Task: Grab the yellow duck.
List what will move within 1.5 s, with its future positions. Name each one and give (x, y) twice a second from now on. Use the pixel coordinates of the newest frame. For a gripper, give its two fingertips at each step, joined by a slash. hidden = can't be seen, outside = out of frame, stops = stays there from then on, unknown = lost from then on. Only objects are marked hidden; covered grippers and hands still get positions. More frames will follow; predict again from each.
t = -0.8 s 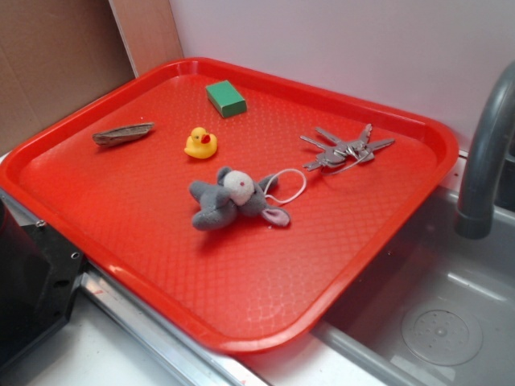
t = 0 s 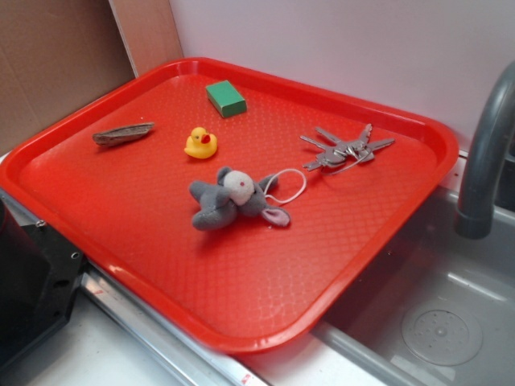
robot's right gripper: outside (151, 11)/(195, 32) (177, 118)/(210, 147) (183, 145)/(208, 168)

